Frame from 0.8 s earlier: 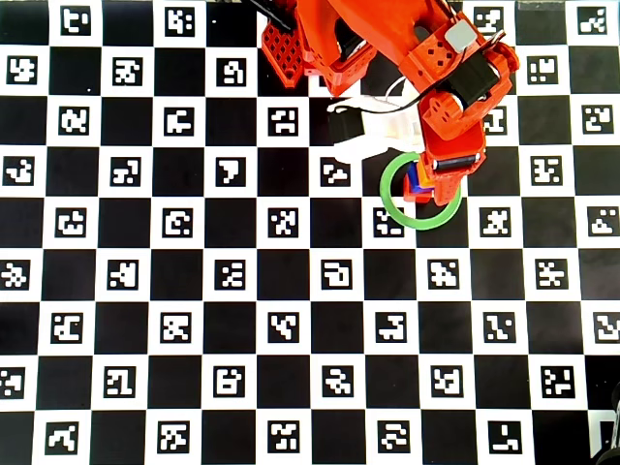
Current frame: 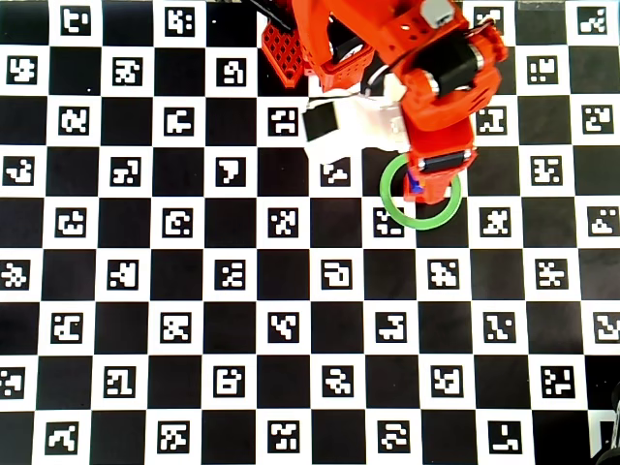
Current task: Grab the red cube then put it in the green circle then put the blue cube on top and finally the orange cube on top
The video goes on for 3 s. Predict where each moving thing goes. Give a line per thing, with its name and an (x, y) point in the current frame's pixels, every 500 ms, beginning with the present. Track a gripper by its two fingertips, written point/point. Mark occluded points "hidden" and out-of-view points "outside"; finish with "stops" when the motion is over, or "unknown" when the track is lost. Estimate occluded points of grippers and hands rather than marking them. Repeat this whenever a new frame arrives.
red robot gripper: (423, 174)/(432, 203) (369, 175)/(375, 187) (324, 183)/(331, 186) (310, 203)/(318, 204) (309, 203)/(318, 202) (313, 184)/(322, 183) (314, 173)/(323, 173)

